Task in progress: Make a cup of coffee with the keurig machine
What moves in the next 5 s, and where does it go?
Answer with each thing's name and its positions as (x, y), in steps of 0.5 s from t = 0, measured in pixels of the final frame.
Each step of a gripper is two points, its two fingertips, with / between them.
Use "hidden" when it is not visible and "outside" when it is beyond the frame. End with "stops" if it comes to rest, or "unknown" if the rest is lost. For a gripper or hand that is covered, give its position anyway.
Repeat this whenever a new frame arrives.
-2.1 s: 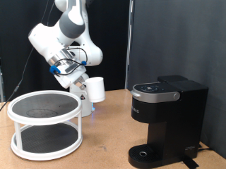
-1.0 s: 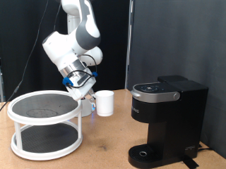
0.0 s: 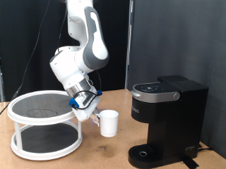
white mug: (108, 123) (117, 127) (125, 128) (131, 129) (135, 131) (138, 134) (140, 137) (142, 139) stops
gripper: (98, 119)/(98, 119) (107, 123)/(107, 123) (115, 124)/(115, 124) (121, 125)/(121, 125) (125, 127)/(125, 127) (127, 130)/(127, 130) (129, 133)/(129, 133) (131, 135)/(131, 135) stops

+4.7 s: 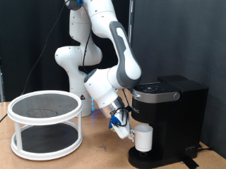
white mug: (143, 138) (143, 142) (143, 145) stops
gripper: (132, 135)/(132, 135) (132, 133)/(132, 136) (125, 128)/(127, 136) (118, 119)/(120, 127) (120, 109)/(125, 117) (123, 94)/(129, 100) (125, 85)/(132, 90) (126, 69)/(135, 71) (126, 56)/(134, 57) (130, 59)/(140, 56) (133, 58)/(146, 56)

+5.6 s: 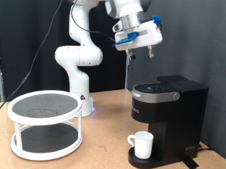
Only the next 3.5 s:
gripper: (135, 59)/(149, 58) (141, 60)/(156, 60) (145, 63)/(161, 64) (147, 65)/(158, 66) (151, 68)/(152, 68) (150, 74)/(150, 74) (148, 84)/(148, 84) (148, 88)/(148, 88)

